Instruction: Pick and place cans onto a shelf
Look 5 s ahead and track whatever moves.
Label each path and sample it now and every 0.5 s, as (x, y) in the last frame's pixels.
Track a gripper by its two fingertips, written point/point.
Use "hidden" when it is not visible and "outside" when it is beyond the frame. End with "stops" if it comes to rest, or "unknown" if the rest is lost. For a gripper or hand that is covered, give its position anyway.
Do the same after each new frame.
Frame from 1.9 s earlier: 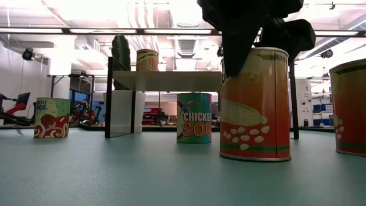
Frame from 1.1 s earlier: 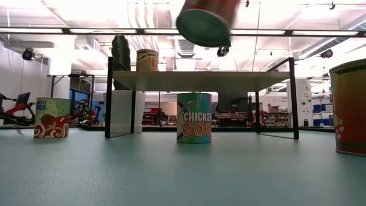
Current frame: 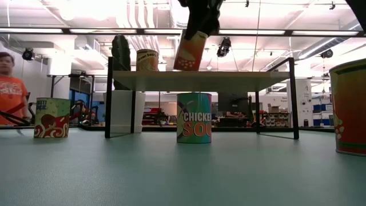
orange corn can: (190, 50) (188, 54) (190, 55) (190, 55) (180, 55) (159, 56) (151, 55) (148, 55) (144, 55) (139, 55) (139, 55)
robot's right gripper: (190, 41)/(195, 49) (186, 45)/(191, 52) (186, 37)/(192, 45) (213, 44)/(214, 47) (199, 55)/(199, 55) (173, 55)/(173, 55) (165, 61)/(165, 61) (168, 56)/(168, 56) (163, 51)/(163, 51) (157, 49)/(157, 49) (151, 33)/(151, 33)

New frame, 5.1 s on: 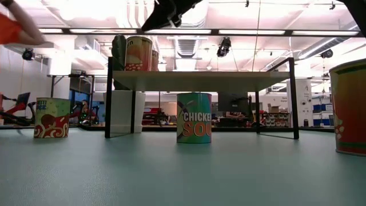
robot's right gripper: (146, 32)/(146, 32) (143, 43)/(143, 43) (147, 40)/(147, 40) (142, 34)/(142, 34) (141, 41)/(141, 41) (141, 41)/(141, 41) (147, 21)/(147, 21) outside outside outside outside

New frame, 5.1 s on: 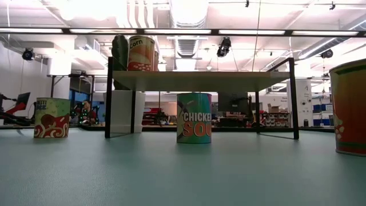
robot's left gripper: outside outside outside outside outside (23, 8)/(23, 8) outside outside outside outside outside

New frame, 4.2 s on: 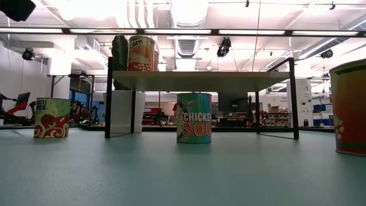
blue and green peas can: hidden hidden hidden hidden hidden hidden (74, 27) (132, 20) (179, 17) (184, 30) (189, 43)
robot's left gripper: outside outside outside outside outside outside (89, 16)/outside (133, 14)/outside (168, 8)/outside (188, 18)/(200, 10) (184, 33)/(195, 30)

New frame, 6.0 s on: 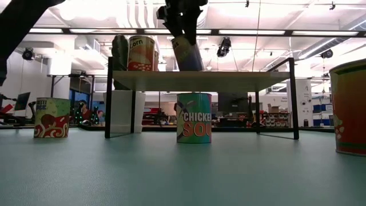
robot's left gripper: (183, 45)/(192, 45) (185, 47)/(195, 48) (191, 41)/(200, 40) outside/(199, 1) (196, 7)/(192, 8) outside outside outside stops
robot's right gripper: outside outside outside outside outside outside (213, 5)/(213, 5) (185, 24)/(185, 24) (180, 43)/(180, 43) (183, 50)/(183, 50) (186, 49)/(186, 49)

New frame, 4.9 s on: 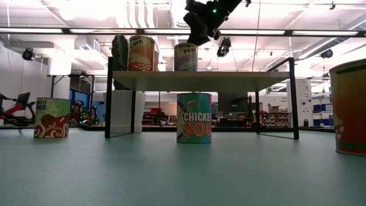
robot's right gripper: (187, 51)/(187, 51) (183, 37)/(183, 37) (201, 48)/(201, 48) (190, 64)/(190, 64) (182, 56)/(182, 56) (179, 51)/(179, 51) (179, 28)/(179, 28) (201, 26)/(201, 26) (192, 57)/(192, 57) (176, 62)/(176, 62) (184, 48)/(184, 48)

